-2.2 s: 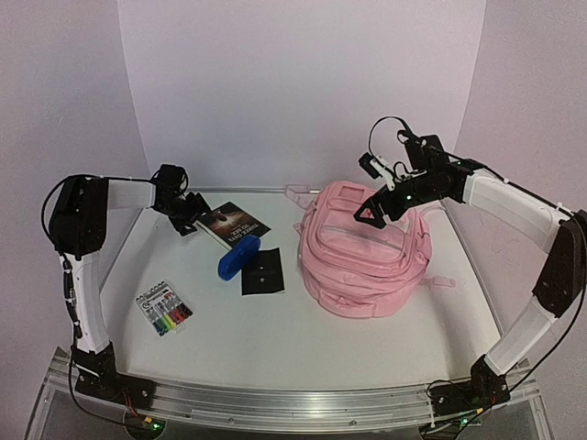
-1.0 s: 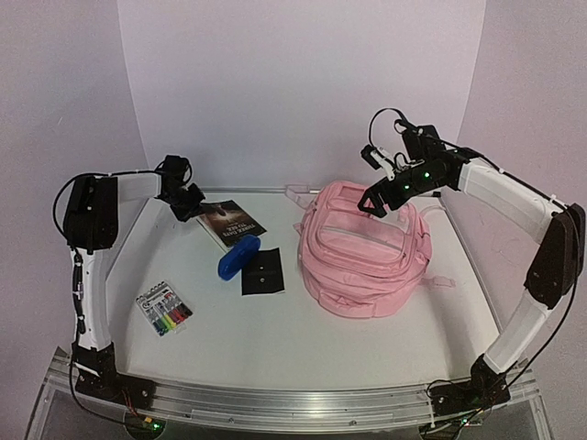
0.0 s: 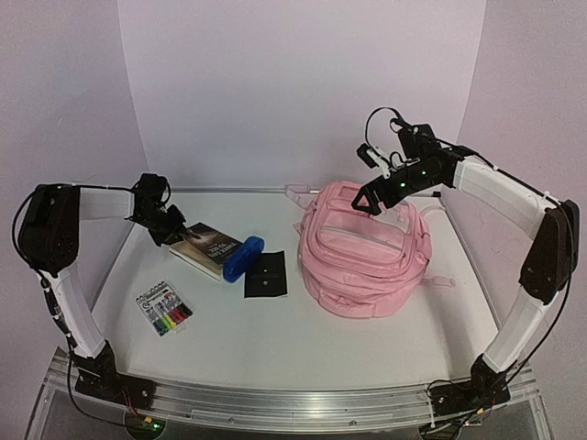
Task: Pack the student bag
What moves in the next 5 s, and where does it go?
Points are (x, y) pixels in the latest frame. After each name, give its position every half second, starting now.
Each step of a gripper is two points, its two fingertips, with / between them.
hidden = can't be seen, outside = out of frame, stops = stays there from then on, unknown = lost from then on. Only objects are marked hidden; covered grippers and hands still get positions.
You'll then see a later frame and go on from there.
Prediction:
Three Days to See book: (207, 249) (206, 227) (205, 205) (237, 187) (293, 201) (301, 238) (325, 191) (338, 202) (351, 212) (367, 206) (368, 195)
robot's left gripper: (182, 237)/(187, 232) (191, 242)/(194, 238) (195, 189)/(195, 189) (219, 146)/(219, 146) (296, 160)/(296, 160) (303, 203)/(303, 203) (342, 151)/(342, 151) (335, 207)/(335, 207) (338, 202)/(338, 202) (345, 203)/(347, 197) (270, 173)/(285, 158)
robot's right gripper: (354, 206)/(376, 191) (354, 206)/(376, 191) (344, 185)/(365, 178) (329, 171)/(345, 179) (332, 194)/(344, 210) (370, 201)/(383, 218) (389, 197)/(404, 216) (397, 205)/(411, 224) (378, 211)/(396, 223) (378, 219)/(384, 219) (385, 204)/(386, 204)

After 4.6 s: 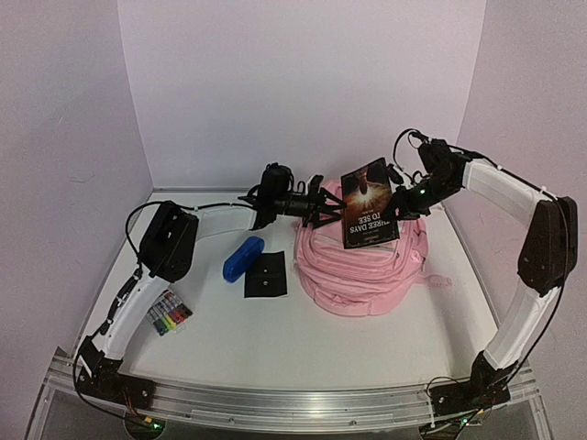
Three Days to See book: (369, 204) (368, 194) (355, 161) (341, 131) (328, 133) (313, 159) (279, 180) (256, 209) (245, 220) (263, 240) (305, 238)
pink backpack: (360, 248) (360, 248) (360, 248) (360, 248) (360, 248) (360, 248) (360, 248) (359, 248) (356, 242) (354, 238) (354, 238)
robot's left gripper: (338, 215)/(343, 204) (264, 163)/(278, 151) (269, 203)/(282, 186) (315, 169)/(320, 143) (318, 160)/(318, 149) (289, 176)/(290, 174) (256, 192)/(257, 190) (235, 218)/(236, 216) (223, 229)/(224, 227) (241, 249)/(242, 247) (295, 229)/(296, 227)
robot's right gripper: (382, 218)/(384, 219) (388, 207)/(389, 206) (370, 184)/(371, 185) (345, 141)/(346, 142) (338, 149)/(339, 151) (346, 163)/(360, 177) (348, 262)/(358, 241) (349, 273)/(355, 250) (339, 241)/(340, 240) (344, 193)/(345, 193) (342, 189)/(342, 189)

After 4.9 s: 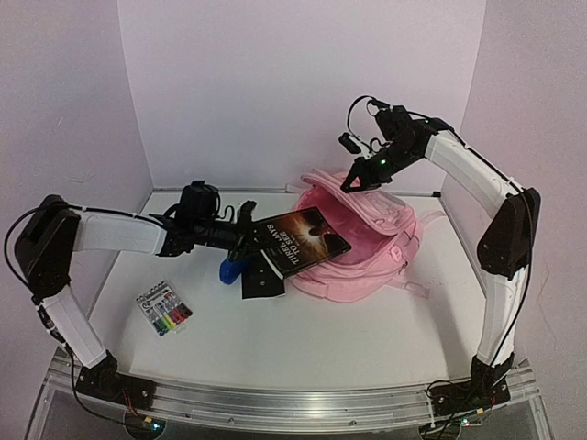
Three Days to See book: (301, 240) (316, 232) (330, 223) (343, 217) (353, 222) (358, 221) (358, 221) (358, 221) (358, 222) (358, 224) hidden
black book with yellow moon: (262, 275) (261, 275) (260, 274) (259, 274) (259, 274) (259, 274) (259, 274) (259, 274) (256, 275) (263, 271) (286, 260)
pink backpack: (354, 237) (352, 238) (351, 238) (351, 239) (363, 243) (370, 241) stops
robot's left gripper: (277, 244)/(278, 242) (313, 224)/(313, 222) (329, 222)/(334, 215) (304, 223)/(319, 211) (262, 268)/(283, 259) (237, 284)/(261, 276) (224, 274)/(253, 269) (275, 274)/(304, 272) (267, 288)/(285, 286) (271, 289)/(271, 289) (279, 264)/(279, 264)
robot's right gripper: (343, 189)/(343, 189) (340, 188)/(340, 188) (342, 188)/(342, 188) (350, 189)/(350, 189) (364, 209)/(364, 209) (366, 211)/(367, 211) (366, 211)/(367, 211) (367, 210)/(367, 211) (364, 216)/(365, 216) (362, 225)/(363, 225) (356, 225)/(371, 224)

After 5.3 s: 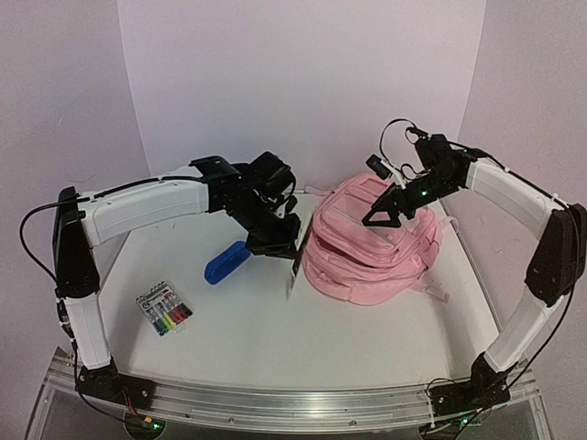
black book with yellow moon: (299, 254) (343, 258) (353, 248) (342, 229) (341, 226) (330, 227) (303, 224) (279, 221) (269, 223) (275, 239) (300, 250)
robot's left gripper: (296, 257)/(296, 257) (337, 267)/(337, 267) (335, 267)/(336, 267) (266, 233)/(295, 231) (304, 248)/(318, 248) (312, 245)/(316, 245) (316, 236)/(316, 236) (263, 231)/(263, 231) (258, 231)/(259, 230) (262, 247)/(263, 247) (295, 262)/(295, 262)
robot's right gripper: (364, 223)/(372, 209) (387, 254)/(374, 226) (370, 244)/(370, 244) (358, 211)/(358, 211) (358, 217)/(358, 217) (358, 217)/(358, 217) (358, 220)/(356, 219) (349, 250)/(360, 237) (353, 243)/(362, 230) (355, 222)/(355, 222) (363, 188)/(364, 188)

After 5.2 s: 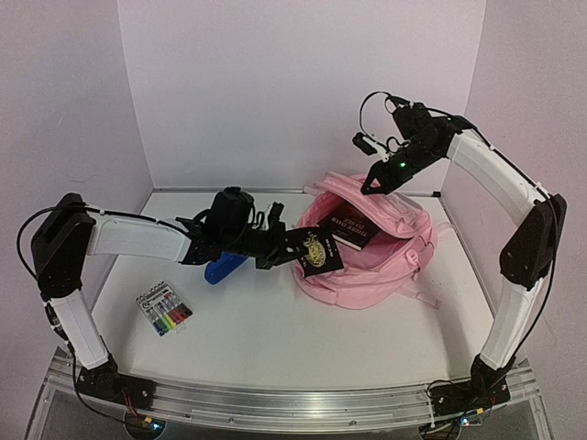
Three Days to See book: (354, 223) (347, 227) (346, 234) (347, 242) hidden hidden hidden hidden hidden hidden hidden
black book with yellow moon: (310, 251) (333, 224) (341, 225) (345, 236) hidden hidden hidden hidden hidden hidden hidden
pink backpack: (364, 243) (357, 247) (357, 253) (360, 260) (372, 267) (380, 271) stops
robot's left gripper: (306, 250)/(306, 250) (323, 223)/(323, 223) (338, 216)/(348, 207) (304, 244)/(329, 233) (265, 228)/(292, 222) (301, 233)/(315, 241) (326, 243)/(334, 253) (329, 253)/(330, 255) (326, 246)/(332, 252) (322, 243)/(331, 252) (331, 253)/(335, 256)
robot's right gripper: (363, 190)/(363, 190) (358, 192)/(358, 192) (360, 193)/(361, 193) (365, 204)/(365, 204) (392, 254)/(391, 254) (409, 273)/(409, 272) (408, 273)/(408, 272) (408, 278)/(408, 277) (407, 280)/(407, 280) (408, 286)/(408, 285) (409, 287)/(408, 286)

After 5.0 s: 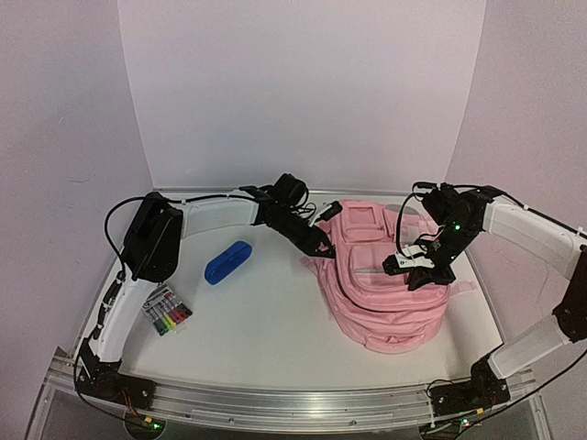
pink backpack: (382, 275) (382, 277) (382, 277) (381, 279) (381, 279) (381, 279) (380, 279) (375, 276) (371, 271) (368, 267) (364, 259)
robot's left gripper: (331, 253)/(335, 256) (329, 254)/(333, 257) (328, 256)/(329, 257) (324, 257)/(326, 258) (324, 258)/(327, 260) (325, 258)/(329, 260) (325, 261)/(325, 262) (321, 274)/(321, 274) (326, 280)/(326, 280) (325, 279)/(325, 279) (299, 294)/(310, 297)
robot's right gripper: (409, 287)/(408, 286) (409, 288)/(409, 287) (409, 289)/(409, 288) (409, 290)/(409, 289) (409, 289)/(409, 289) (409, 289)/(409, 288) (408, 289)/(408, 288) (401, 283)/(401, 282) (394, 277)/(394, 276) (392, 275)/(392, 274) (380, 262)/(380, 262)

